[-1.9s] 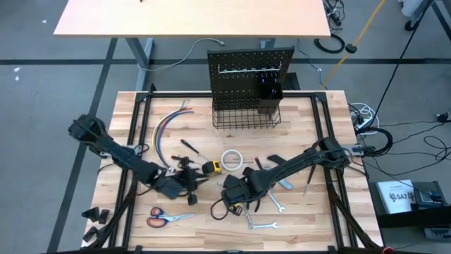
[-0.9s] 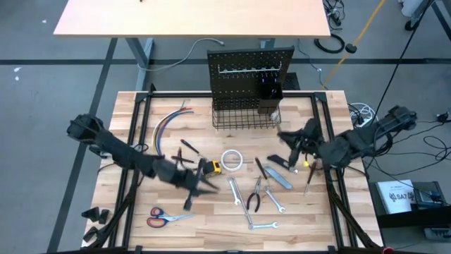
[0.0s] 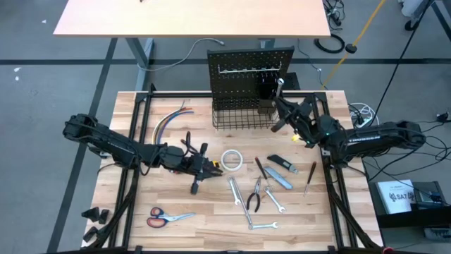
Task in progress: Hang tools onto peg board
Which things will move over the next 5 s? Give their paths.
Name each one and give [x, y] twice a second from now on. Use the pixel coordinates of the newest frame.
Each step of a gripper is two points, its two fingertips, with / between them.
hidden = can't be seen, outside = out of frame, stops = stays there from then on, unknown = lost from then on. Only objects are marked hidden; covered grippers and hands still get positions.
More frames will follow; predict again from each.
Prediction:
small silver wrench: [278, 93] [280, 87] [279, 83] [277, 81] [276, 83] [273, 91] [272, 94] stops
robot's left gripper: [223, 172]/[222, 176] [222, 173]/[222, 176] [222, 173]/[222, 176] [222, 173]/[221, 176] [221, 174]/[221, 177] [221, 174]/[221, 177] [219, 181]/[218, 184] [218, 187]/[217, 190] [218, 188]/[217, 191] [218, 188]/[216, 191] [222, 191]/[221, 194]
robot's right gripper: [275, 96]/[275, 96] [276, 91]/[276, 91] [276, 86]/[276, 86] [274, 85]/[274, 85] [273, 85]/[275, 84] [272, 86]/[279, 83] [254, 127]/[256, 120] [245, 176]/[244, 170] [249, 228]/[249, 222] [269, 210]/[272, 204] [271, 206]/[274, 200]

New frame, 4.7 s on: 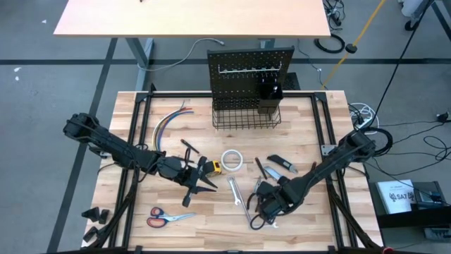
yellow and black tape measure: [211, 169] [211, 169] [211, 169] [211, 169] [211, 169] [211, 168] [210, 166] [207, 160] [198, 149] stops
black and red screwdriver: [194, 150] [194, 150] [194, 150] [194, 150] [194, 150] [194, 150] [194, 150] [191, 148] [178, 140] stops
robot's left gripper: [218, 188]/[216, 191] [228, 189]/[227, 193] [232, 180]/[231, 182] [231, 178]/[231, 178] [231, 177]/[231, 178] [231, 177]/[231, 178] [227, 184]/[227, 185] [219, 167]/[219, 167] [208, 154]/[209, 155] [221, 171]/[221, 171] [229, 177]/[229, 177]
robot's right gripper: [270, 205]/[273, 200] [270, 207]/[273, 201] [260, 210]/[262, 204] [256, 208]/[259, 202] [244, 209]/[246, 202] [242, 206]/[244, 200] [242, 206]/[244, 200] [242, 205]/[243, 199] [242, 205]/[243, 199] [241, 203]/[242, 196] [239, 199]/[241, 192]

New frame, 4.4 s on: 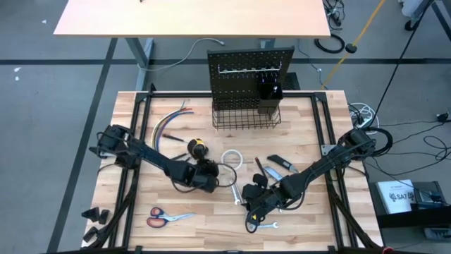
long silver wrench: [243, 202] hidden hidden hidden hidden hidden [244, 198] [244, 198] [244, 198] [244, 198] [251, 198]
robot's left gripper: [214, 162]/[214, 162] [228, 177]/[228, 177] [228, 177]/[228, 177] [231, 177]/[231, 178] [231, 181]/[231, 181] [228, 177]/[228, 177] [227, 179]/[227, 179] [227, 179]/[227, 179] [227, 179]/[227, 179] [226, 178]/[226, 178] [223, 173]/[223, 176]
robot's right gripper: [242, 204]/[243, 198] [239, 199]/[241, 192] [239, 199]/[241, 193] [239, 200]/[241, 194] [235, 203]/[236, 196] [232, 202]/[234, 196] [229, 195]/[233, 190] [230, 196]/[234, 192] [234, 196]/[238, 192] [240, 193]/[240, 192] [244, 192]/[244, 192]

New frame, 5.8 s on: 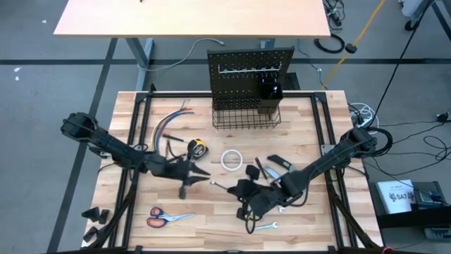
silver combination wrench: [223, 187] [210, 181] [209, 183] [211, 180] [213, 178] [214, 176] [215, 174] [216, 174] [242, 152] [263, 126] [277, 99]
robot's left gripper: [211, 176]/[210, 180] [212, 180]/[209, 188] [210, 177]/[207, 186] [210, 176]/[209, 181] [211, 178]/[211, 179] [212, 175]/[212, 176] [213, 173]/[213, 174] [214, 170]/[213, 177] [211, 168]/[211, 176] [200, 141]/[201, 150] [204, 145]/[205, 153]
robot's right gripper: [228, 189]/[228, 189] [213, 183]/[213, 183] [213, 184]/[213, 184] [213, 180]/[213, 180] [213, 181]/[213, 178] [209, 180]/[211, 172] [210, 176]/[210, 174] [213, 172]/[213, 172] [241, 149]/[242, 149] [263, 121]/[263, 121] [274, 94]/[274, 94]

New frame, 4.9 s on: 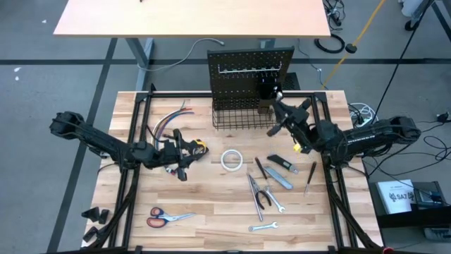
silver combination wrench: [276, 104] [278, 90] [277, 88] [275, 90] [274, 92] stops
robot's left gripper: [204, 145]/[205, 153] [204, 145]/[205, 153] [204, 146]/[205, 154] [204, 146]/[205, 154] [204, 146]/[205, 154] [207, 161]/[206, 169] [235, 187]/[233, 195] [241, 219]/[237, 224] [252, 230]/[252, 230] [255, 226]/[255, 227] [252, 231]/[252, 231]
robot's right gripper: [272, 99]/[272, 99] [275, 88]/[275, 87] [276, 82]/[276, 82] [272, 87]/[276, 85] [272, 87]/[282, 83] [253, 134]/[255, 124] [258, 198]/[256, 190] [265, 240]/[263, 231] [270, 239]/[268, 232] [272, 235]/[270, 228] [270, 233]/[268, 226]

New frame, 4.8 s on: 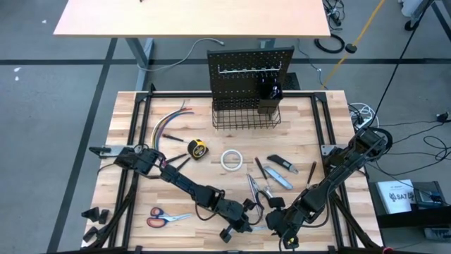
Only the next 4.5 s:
silver combination wrench: [264, 226] [263, 225] [263, 224] [263, 223] [263, 222] [264, 222] [267, 222] [270, 220] [265, 202] [266, 185]
robot's left gripper: [252, 231]/[252, 231] [252, 230]/[252, 230] [250, 230]/[250, 230] [250, 226]/[250, 226] [250, 226]/[250, 226] [249, 227]/[249, 227] [252, 220]/[250, 224] [247, 218]/[244, 222] [233, 209]/[230, 213] [230, 204]/[228, 208]
robot's right gripper: [272, 235]/[270, 228] [270, 233]/[268, 226] [270, 234]/[268, 227] [268, 231]/[266, 224] [268, 227]/[266, 218] [268, 221]/[268, 219] [272, 225]/[272, 224] [269, 218]/[269, 218] [265, 201]/[265, 200] [267, 184]/[267, 184]

